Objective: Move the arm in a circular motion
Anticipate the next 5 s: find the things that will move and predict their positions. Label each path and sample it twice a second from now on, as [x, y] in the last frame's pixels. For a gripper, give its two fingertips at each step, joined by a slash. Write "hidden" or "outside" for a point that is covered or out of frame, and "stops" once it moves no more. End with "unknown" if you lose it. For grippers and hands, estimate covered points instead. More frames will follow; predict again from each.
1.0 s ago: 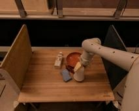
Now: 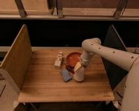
robot's right gripper: [75, 72]/[87, 68] [75, 72]/[87, 68] [75, 72]/[87, 68] [76, 67]/[87, 62] [72, 60]/[83, 52] [61, 57]/[69, 48] [57, 67]/[65, 56] [76, 74]/[87, 64] [85, 63]/[98, 56] [71, 58]/[81, 48] [60, 65]/[69, 54]

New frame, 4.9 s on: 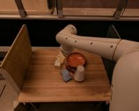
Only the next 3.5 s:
robot's right gripper: [62, 63]/[71, 52] [61, 74]/[70, 62] [74, 74]/[86, 65] [77, 63]/[88, 54] [66, 60]/[75, 50] [56, 68]/[63, 56] [62, 75]/[70, 63] [75, 66]/[85, 56]

